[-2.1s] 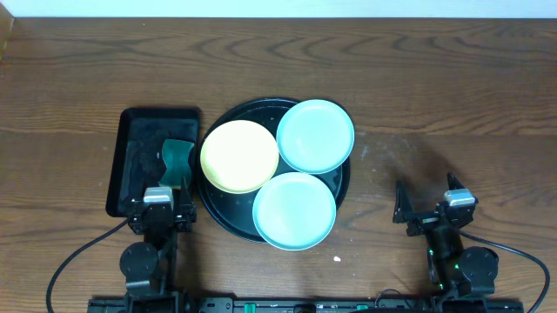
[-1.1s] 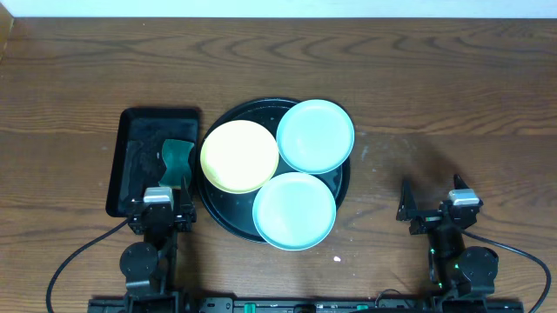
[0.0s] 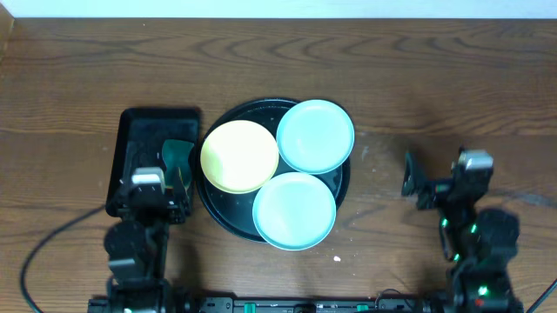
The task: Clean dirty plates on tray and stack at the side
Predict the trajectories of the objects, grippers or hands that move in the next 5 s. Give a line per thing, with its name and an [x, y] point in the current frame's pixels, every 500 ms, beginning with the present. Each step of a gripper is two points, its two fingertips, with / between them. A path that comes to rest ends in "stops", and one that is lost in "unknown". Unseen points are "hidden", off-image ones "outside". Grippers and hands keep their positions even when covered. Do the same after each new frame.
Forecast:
robot's left gripper: [140, 172]/[176, 170] [128, 141]/[167, 138] [156, 132]/[189, 126] [138, 140]/[172, 131] [118, 145]/[153, 133] [118, 145]/[152, 133] [118, 145]/[152, 133] [119, 145]/[152, 133] [118, 145]/[152, 133] [118, 145]/[152, 133] [134, 150]/[155, 143]
robot's right gripper: [408, 152]/[457, 147] [399, 103]/[446, 101] [377, 95]/[410, 93] [279, 113]/[316, 108] [266, 148]/[273, 147] [268, 164]/[276, 163] [274, 161]/[284, 160] [277, 157]/[287, 156] [276, 159]/[284, 158] [277, 160]/[278, 160] [272, 155]/[272, 155]

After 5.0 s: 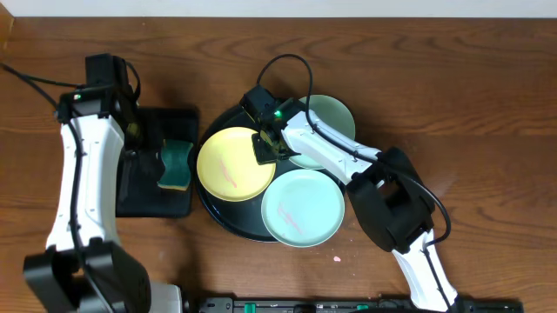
yellow plate: [236, 164] [236, 164] [236, 164] [236, 164] [236, 164] [236, 164] [236, 163] [235, 160] [235, 160] [234, 161] [240, 153]
green and yellow sponge: [176, 164] [176, 164] [176, 164] [175, 160] [209, 161] [239, 166] [242, 161] [234, 153] [228, 165] [200, 130] [145, 123]
robot's left gripper: [133, 149]/[155, 141] [161, 168]/[176, 164] [177, 163]/[178, 162] [168, 154]/[170, 154] [213, 157]/[215, 156] [236, 165]/[238, 165] [221, 168]/[223, 167] [234, 151]/[236, 151] [224, 166]/[226, 166] [193, 126]/[196, 125] [124, 120]/[126, 118]
robot's right gripper: [272, 155]/[272, 155] [272, 155]/[272, 155] [272, 155]/[272, 155] [272, 155]/[272, 155] [272, 155]/[272, 155] [272, 155]/[272, 155] [272, 155]/[272, 155] [272, 155]/[272, 155] [272, 155]/[272, 155] [270, 154]/[270, 154] [271, 133]/[271, 133]

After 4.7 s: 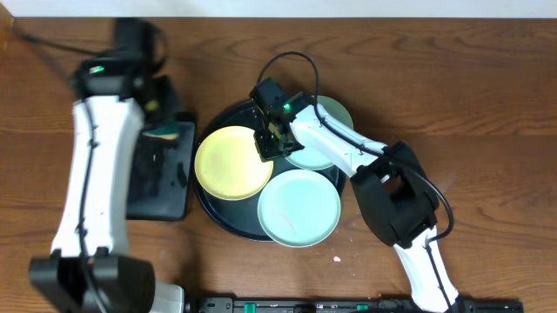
yellow plate: [233, 163] [245, 147] [248, 124] [241, 133] [252, 137] [336, 129] [419, 120] [395, 151] [390, 156] stops
mint green plate: [299, 208] [299, 208] [299, 208] [299, 208] [299, 208] [299, 208] [299, 208] [299, 208] [299, 208] [294, 209] [282, 209]
green and yellow sponge: [162, 120] [133, 125] stops
robot's left gripper: [152, 113]/[155, 112] [124, 120]/[126, 119] stops
robot's right gripper: [269, 153]/[269, 153] [274, 126]/[274, 126] [280, 105]/[280, 105] [270, 99]/[270, 99] [264, 126]/[264, 126] [363, 86]/[363, 86] [463, 127]/[463, 127] [434, 160]/[437, 161] [387, 155]/[402, 158] [328, 194]/[343, 192] [317, 195]/[317, 195]

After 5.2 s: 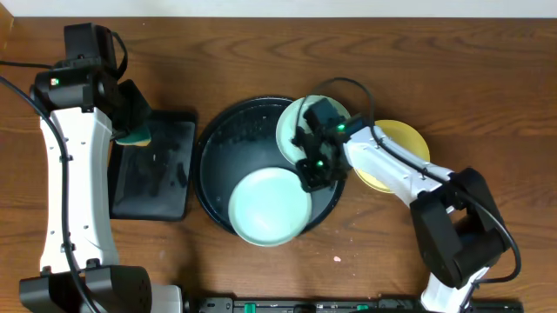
mint green plate: [270, 207] [252, 181] stops
green and yellow sponge: [133, 125] [136, 128] [143, 132] [160, 139] [180, 149] [226, 176] [237, 185] [245, 184] [238, 177] [230, 170] [235, 169]
robot's left gripper: [124, 121]/[126, 120] [127, 127]/[130, 126] [135, 126]/[137, 125] [150, 131]/[152, 130] [177, 141]/[179, 140] [221, 172]/[223, 171] [244, 189]/[247, 189] [223, 179]/[225, 178] [241, 187]/[243, 187] [226, 157]/[228, 157] [230, 180]/[232, 180]
robot's right gripper: [303, 185]/[303, 185] [278, 167]/[281, 166] [280, 169]/[285, 167] [283, 170]/[285, 169] stops

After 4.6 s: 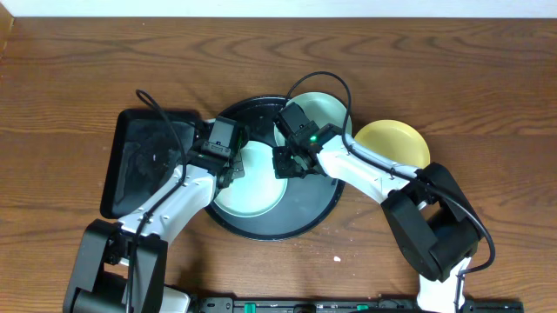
mint green plate: [248, 179] [249, 180] [249, 181] [249, 181] [251, 170] [259, 137] [244, 110] [254, 130] [269, 135] [315, 134] [380, 145]
green and yellow sponge: [228, 168] [238, 169] [223, 165] [173, 153] [153, 155] stops
robot's left gripper: [218, 162]/[220, 162] [239, 180]/[241, 180] [225, 151]/[227, 151] [162, 143]/[164, 142] [143, 147]/[145, 146] stops
robot's right gripper: [285, 167]/[285, 167] [285, 167]/[285, 167] [285, 168]/[285, 168] [285, 170]/[285, 170] [284, 154]/[284, 154] [287, 117]/[287, 117] [268, 97]/[268, 97] [277, 108]/[277, 108] [285, 134]/[285, 134] [400, 109]/[400, 109] [435, 150]/[435, 150]

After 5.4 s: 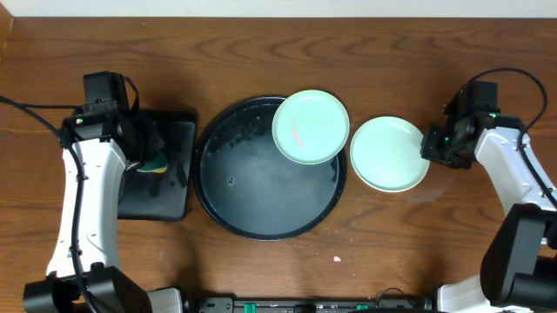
mint green plate: [311, 127] [311, 127] [310, 127] [301, 126] [275, 141] [261, 160] stops
green and yellow sponge: [153, 155] [153, 155] [153, 155] [153, 155] [154, 155] [176, 154] [216, 153] [235, 154] [254, 156] [263, 158] [268, 160]
robot's left gripper: [144, 150]/[146, 149] [144, 150]/[146, 148] [144, 150]/[146, 149] [144, 150]/[146, 149] [144, 150]/[146, 148] [161, 144]/[163, 143] [230, 153]/[232, 153] [247, 164]/[249, 164] [259, 156]/[261, 155] [239, 159]/[241, 159] [264, 152]/[266, 152]
robot's right gripper: [421, 150]/[435, 155] [367, 103]/[390, 103] [337, 119]/[350, 117] [340, 119]/[340, 119] [298, 133]/[298, 133] [296, 154]/[296, 154] stops

